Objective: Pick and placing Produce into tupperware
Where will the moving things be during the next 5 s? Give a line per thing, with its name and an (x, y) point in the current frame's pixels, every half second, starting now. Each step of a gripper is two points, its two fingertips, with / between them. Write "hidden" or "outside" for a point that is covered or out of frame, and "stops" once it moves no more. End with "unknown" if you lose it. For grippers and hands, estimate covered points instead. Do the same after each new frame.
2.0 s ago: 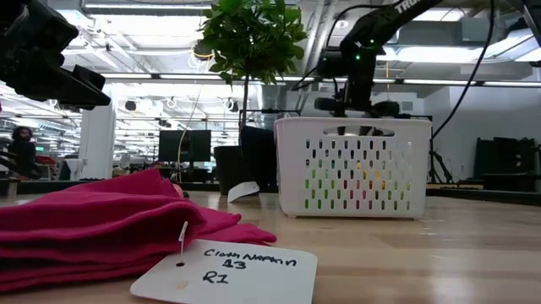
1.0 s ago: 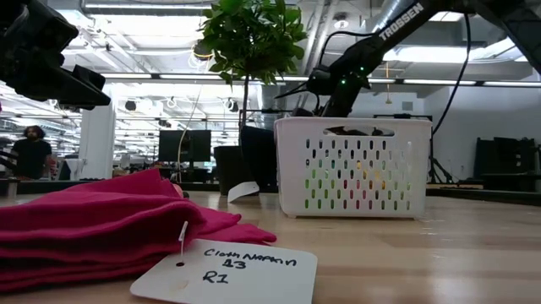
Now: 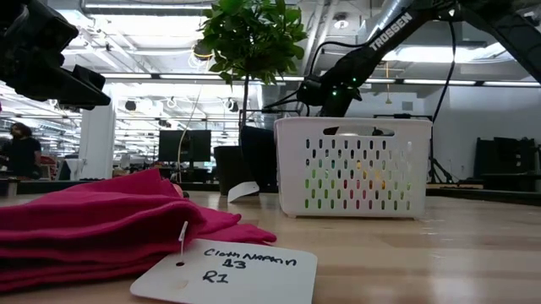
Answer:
robot's right gripper: (296, 166)/(312, 173) (298, 178)/(315, 184) (294, 177)/(310, 183) (296, 179)/(308, 183) (302, 182)/(306, 183) (303, 182)/(303, 183) (304, 179)/(304, 179) (298, 175)/(306, 178) (298, 177)/(315, 182) (304, 180)/(319, 185) (305, 182)/(317, 186)

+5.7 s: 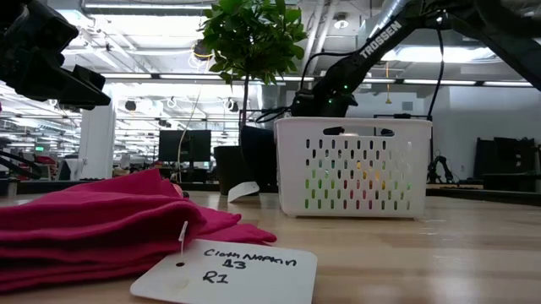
red strawberry: hidden hidden hidden hidden hidden (336, 61) (335, 50) (343, 60) hidden hidden hidden
robot's right gripper: (308, 184)/(309, 184) (316, 173)/(316, 173) (319, 155)/(319, 155) (325, 132)/(325, 132) (327, 94)/(327, 94) (328, 48)/(329, 49) (328, 40)/(329, 41) (339, 55)/(340, 56) (337, 105)/(340, 106) (321, 125)/(328, 126) (280, 97)/(286, 99)

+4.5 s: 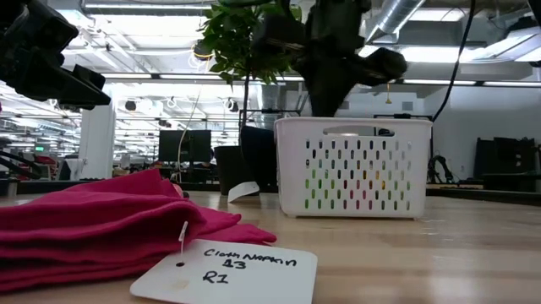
robot's right gripper: (321, 125)/(328, 126) (280, 97)/(286, 99) outside outside outside outside outside outside/(369, 4) (410, 44)/(405, 49) (424, 58)/(419, 62) (443, 47)/(437, 52)

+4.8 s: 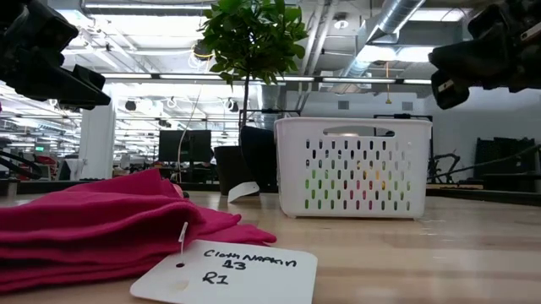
robot's left gripper: (108, 103)/(98, 101) (108, 103)/(98, 101) (108, 103)/(98, 101) (108, 103)/(98, 101) (108, 103)/(98, 101) (129, 103)/(128, 99) (133, 103)/(134, 94) (129, 107)/(128, 98) (122, 114)/(121, 105) (127, 95)/(125, 86) (147, 105)/(142, 96)
robot's right gripper: (434, 51)/(429, 55) (445, 56)/(440, 60) stops

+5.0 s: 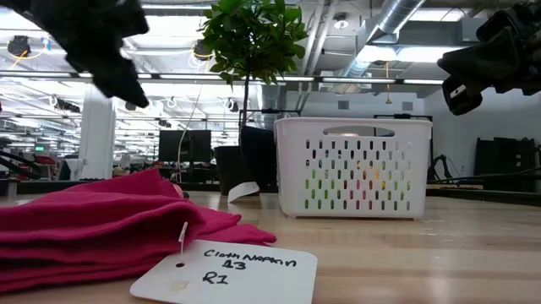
robot's left gripper: (147, 105)/(142, 96) (178, 143)/(172, 143) (169, 151)/(172, 148) (181, 137)/(176, 129) (171, 144)/(174, 137) (161, 161)/(170, 156) (163, 169)/(176, 162) (168, 191)/(184, 188) (164, 200)/(180, 198) (169, 199)/(176, 199) (173, 198)/(178, 198)

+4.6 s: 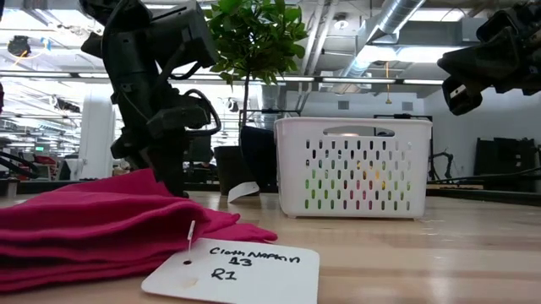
pink peach: hidden hidden (184, 188) (184, 188) (195, 179) (221, 155) (248, 132) (279, 115) (298, 105) hidden hidden
white plastic basket: (353, 167) (353, 167) (353, 167) (353, 167) (353, 167) (353, 167) (353, 167) (353, 167) (335, 167) (300, 167) (287, 167)
robot's left gripper: (171, 199)/(177, 199) (177, 196)/(182, 196) (190, 191)/(196, 190) (191, 191)/(197, 190) (193, 190)/(199, 189) (212, 182)/(218, 179) (250, 141)/(256, 135) (296, 79)/(300, 67) (310, 125)/(321, 112) (268, 119)/(287, 110) (213, 124)/(226, 122)

